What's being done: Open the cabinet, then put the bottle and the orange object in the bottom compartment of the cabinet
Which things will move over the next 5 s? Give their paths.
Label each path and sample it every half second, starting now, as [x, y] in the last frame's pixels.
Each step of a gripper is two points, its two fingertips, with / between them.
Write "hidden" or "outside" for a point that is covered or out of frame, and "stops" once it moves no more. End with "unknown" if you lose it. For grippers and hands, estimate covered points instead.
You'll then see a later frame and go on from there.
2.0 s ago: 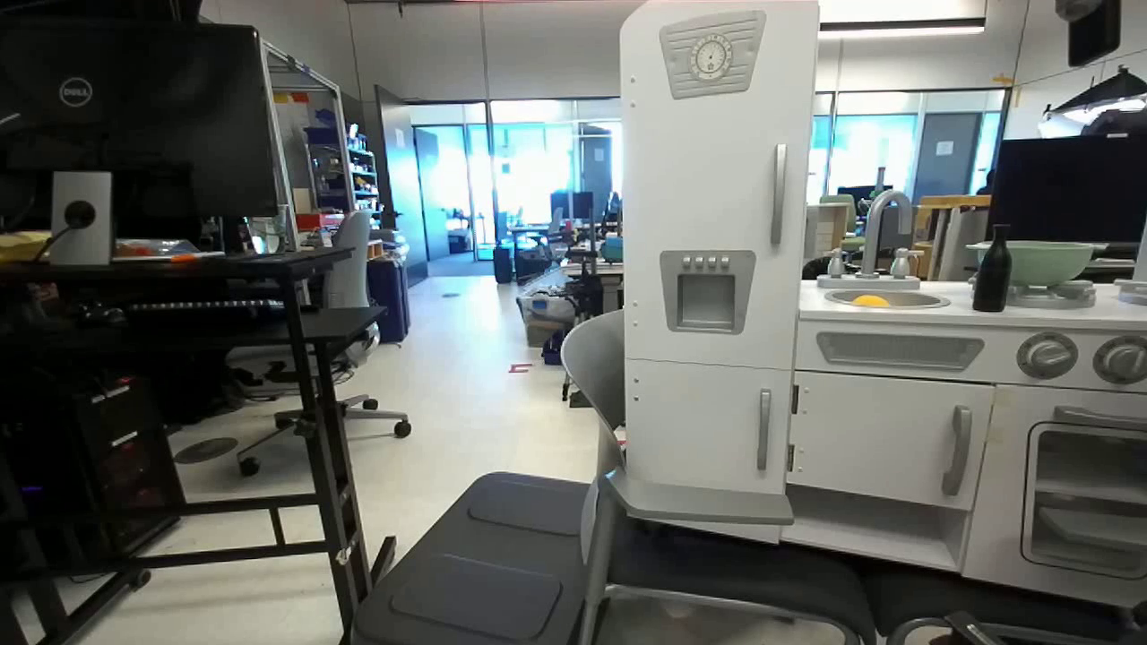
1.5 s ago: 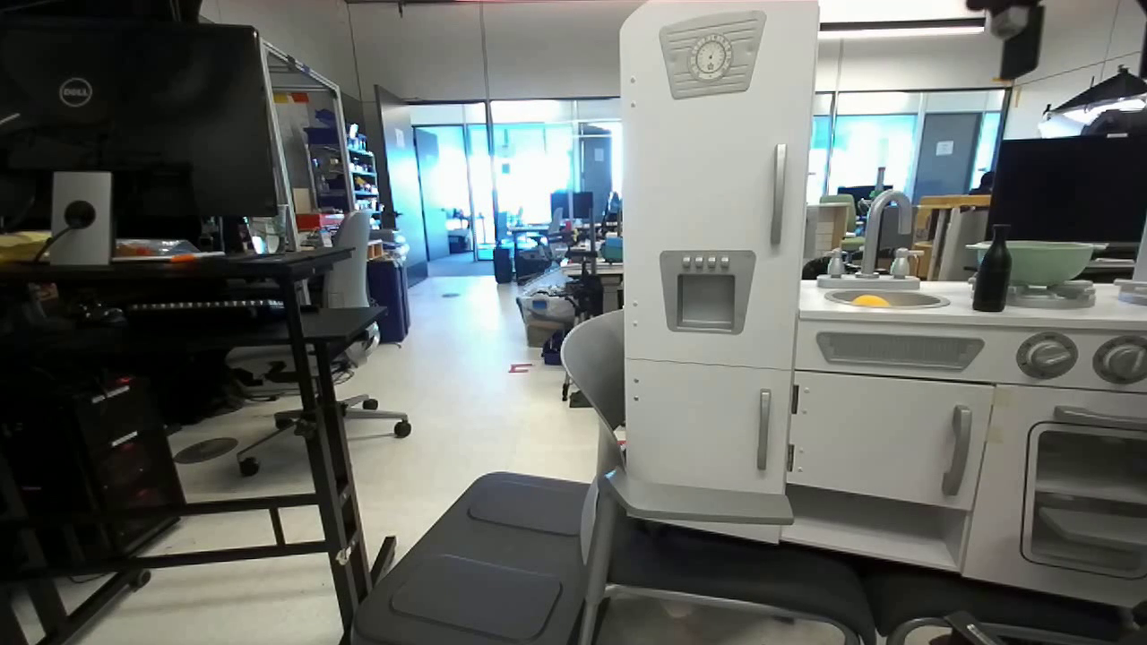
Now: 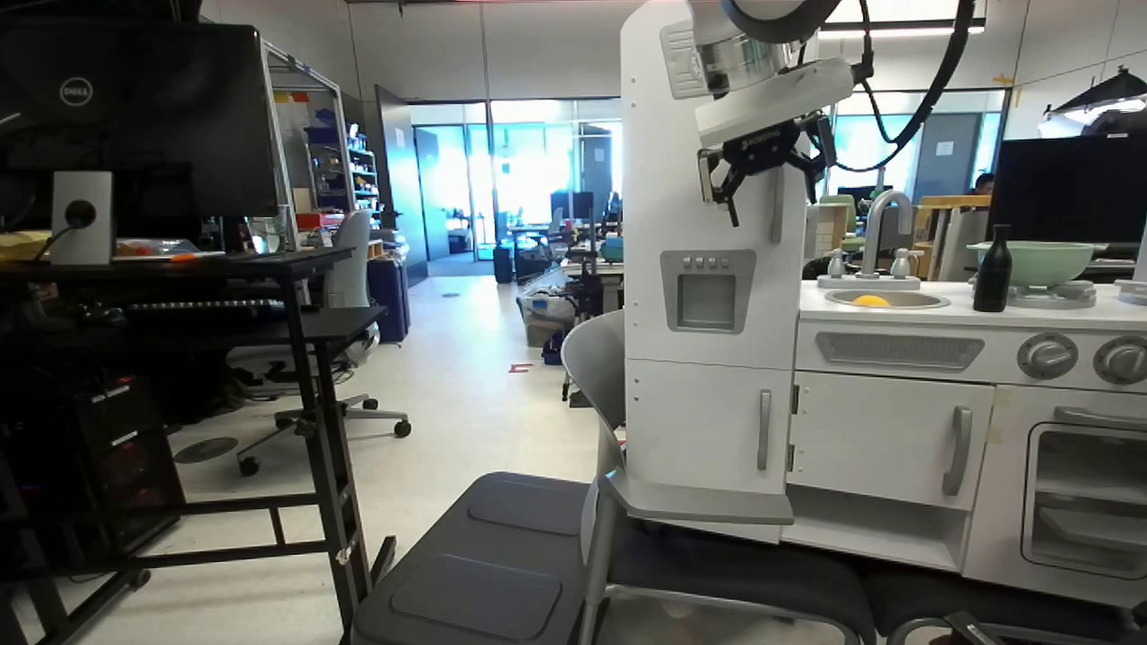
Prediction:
white cabinet door: [715, 188] [715, 188] [715, 188] [715, 188] [712, 188] [704, 189] [691, 189] [681, 190] [673, 191] [665, 191] [654, 193]
gripper: [809, 200]/[739, 221] [819, 178]/[750, 199] [819, 172]/[750, 192] [803, 184]/[767, 194] [784, 192]/[770, 195] [776, 192]/[761, 196] [750, 202]/[713, 210] [707, 207]/[632, 224] [641, 189]/[561, 210] [613, 152]/[533, 178] outside/[636, 2]

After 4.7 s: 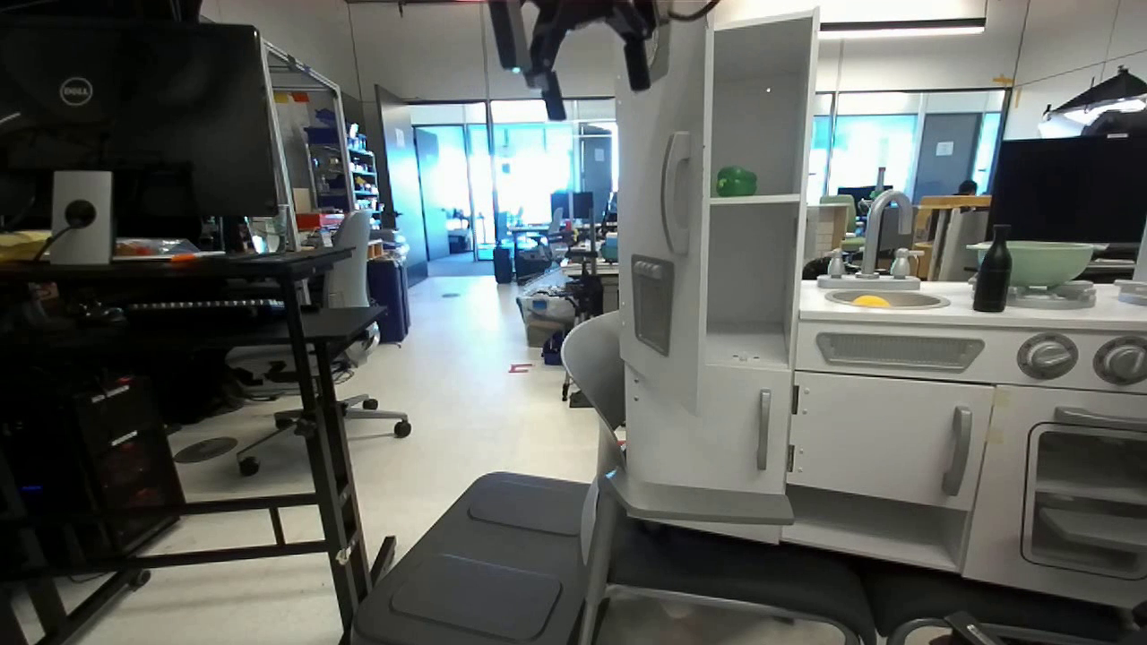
white cabinet door: [661, 192] [648, 193] [623, 195] [579, 194] [549, 192] [538, 190] stops
gripper: [642, 84]/[567, 113] outside outside [987, 47]/[920, 75] [958, 146]/[887, 168] [1006, 183]/[930, 202] [1017, 225]/[940, 243] [1048, 272]/[965, 286] [1063, 281]/[976, 294] [1074, 262]/[983, 276] [1071, 260]/[981, 274]

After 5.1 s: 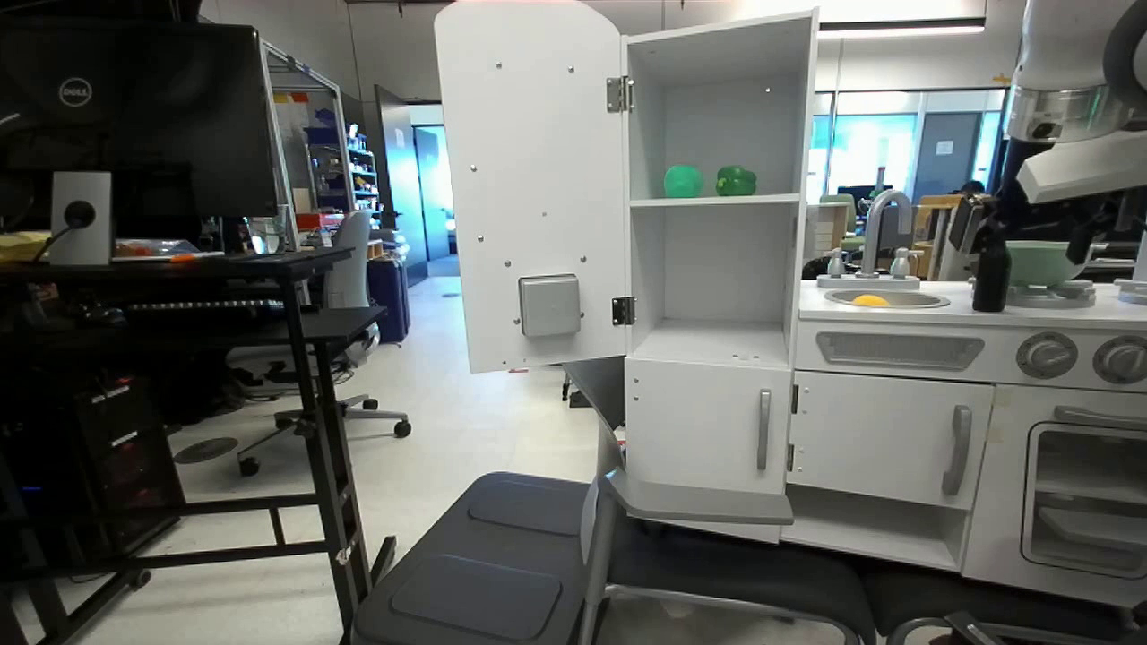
dark bottle: [993, 272] [993, 272] [993, 272] [993, 272] [993, 272] [993, 272] [992, 272] [964, 265] [919, 254] [833, 215] [758, 217]
gripper: [1069, 261]/[979, 274] [1044, 260]/[960, 274] [1021, 267]/[941, 281] [1020, 280]/[941, 293] [1020, 276]/[942, 288] [1022, 270]/[945, 281] [1002, 276]/[965, 281] [981, 278]/[953, 282] [932, 274]/[908, 279] [838, 227]/[816, 232] [752, 198]/[732, 206]

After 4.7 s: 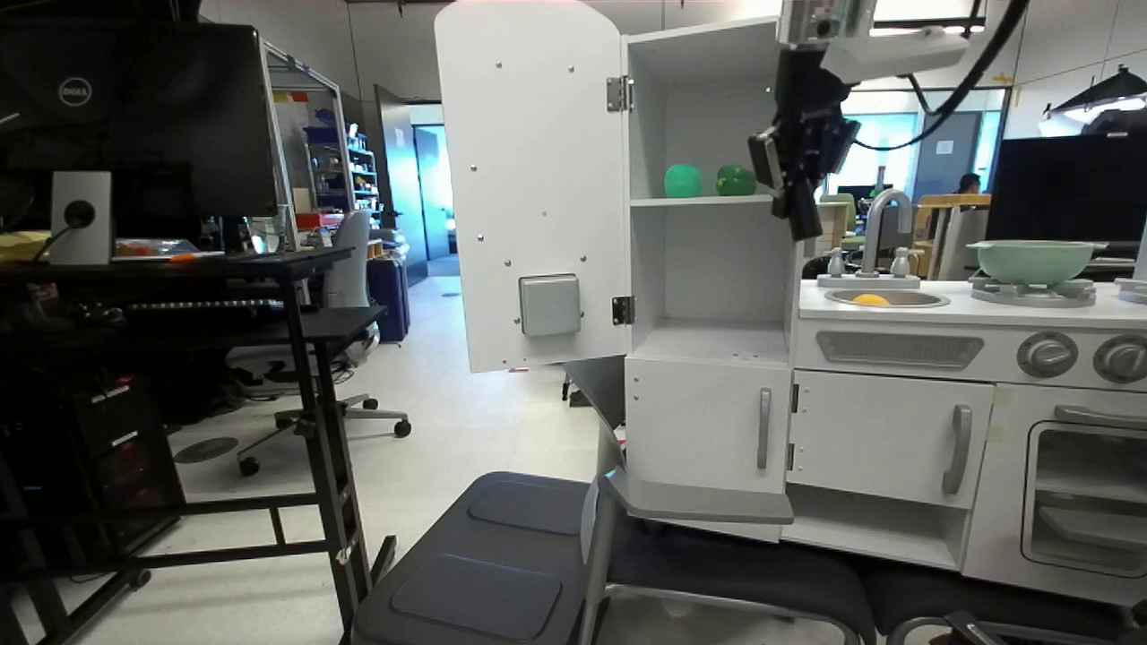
dark bottle: [798, 197] [738, 228] [707, 271] [712, 298] [721, 310] [725, 322] [728, 335] stops
gripper: [800, 210]/[779, 216] [734, 215]/[714, 224] [711, 272]/[692, 284] [724, 303]/[706, 315] [730, 291]/[712, 302] [730, 286]/[708, 299] [737, 279]/[693, 305] [725, 276]/[681, 303] [691, 264]/[650, 296] [685, 229]/[646, 264] [804, 165]/[759, 202]

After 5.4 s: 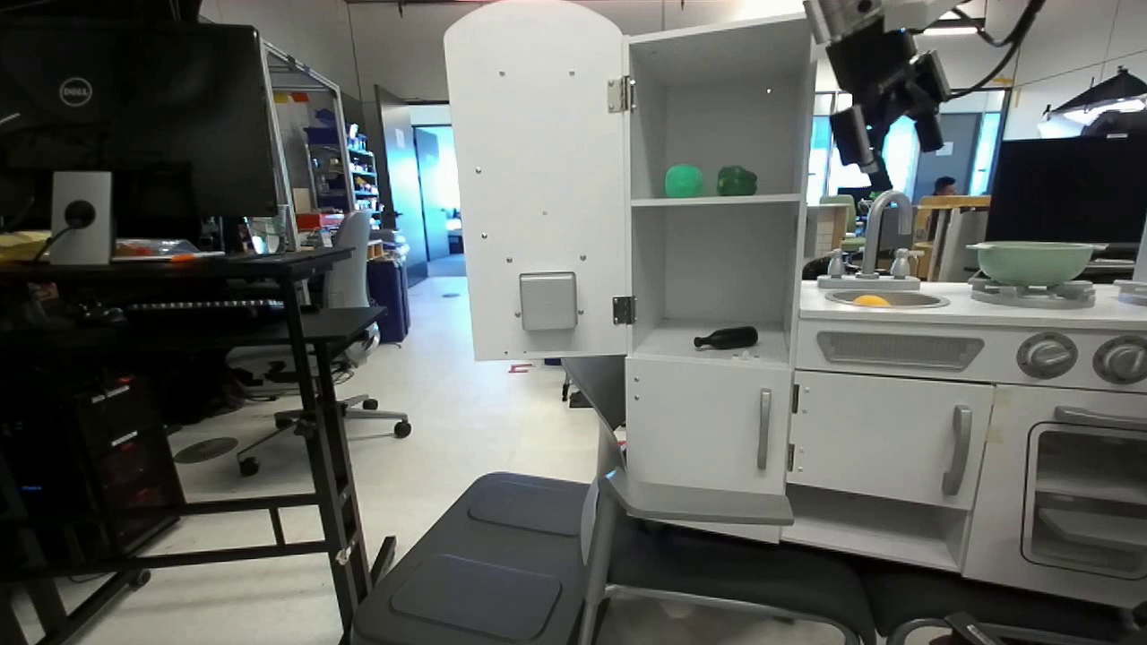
round orange object: [871, 306] [871, 306] [871, 306] [871, 306] [871, 306] [871, 306] [871, 306] [875, 308] [883, 307] [883, 282] [880, 250]
gripper: [933, 149]/[887, 187] [1005, 183]/[942, 215] [977, 246]/[909, 259] [898, 270]/[838, 277] [906, 269]/[848, 274] [909, 303]/[855, 303] [898, 309]/[846, 309] [895, 313]/[850, 313] [889, 313]/[871, 314] [866, 302]/[859, 302] [875, 254]/[868, 255]

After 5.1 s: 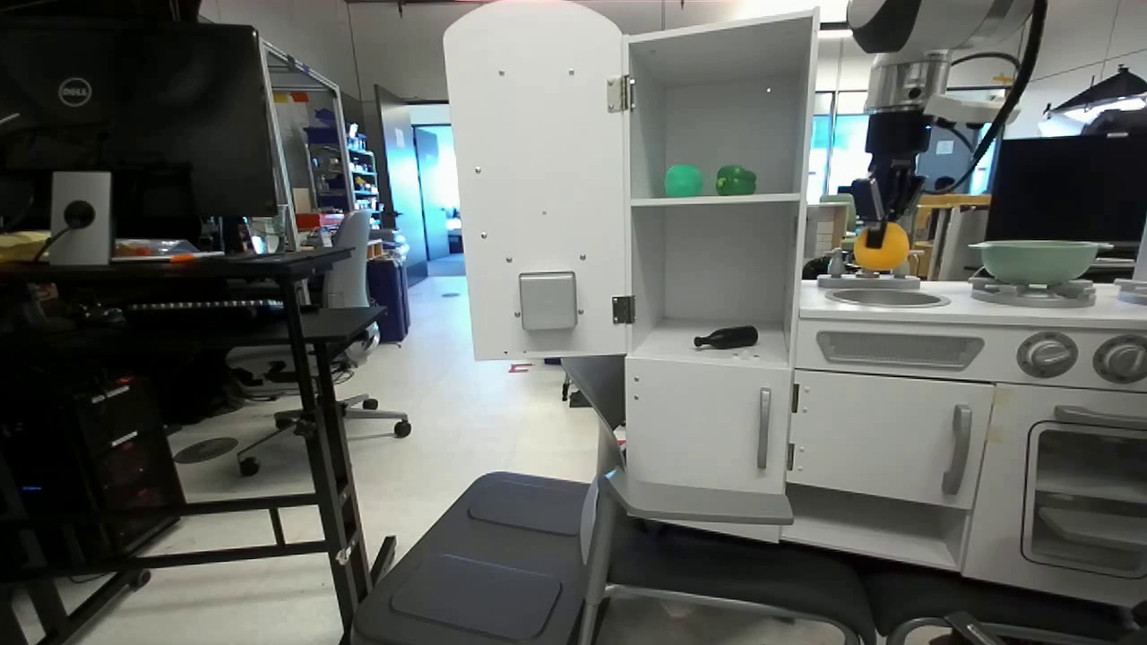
round orange object: [880, 245] [930, 213] [900, 163] [803, 155] [744, 223] [715, 290] [706, 315] [704, 317] [714, 314] [723, 310] [701, 322]
gripper: [883, 248]/[876, 249] [933, 218]/[929, 220] [898, 164]/[894, 166] [800, 144]/[794, 148] [735, 223]/[728, 230] [717, 288]/[710, 295] [695, 315]/[687, 322] [701, 309]/[694, 315] [721, 300]/[714, 307] [729, 290]/[704, 314] [731, 281]/[693, 317]

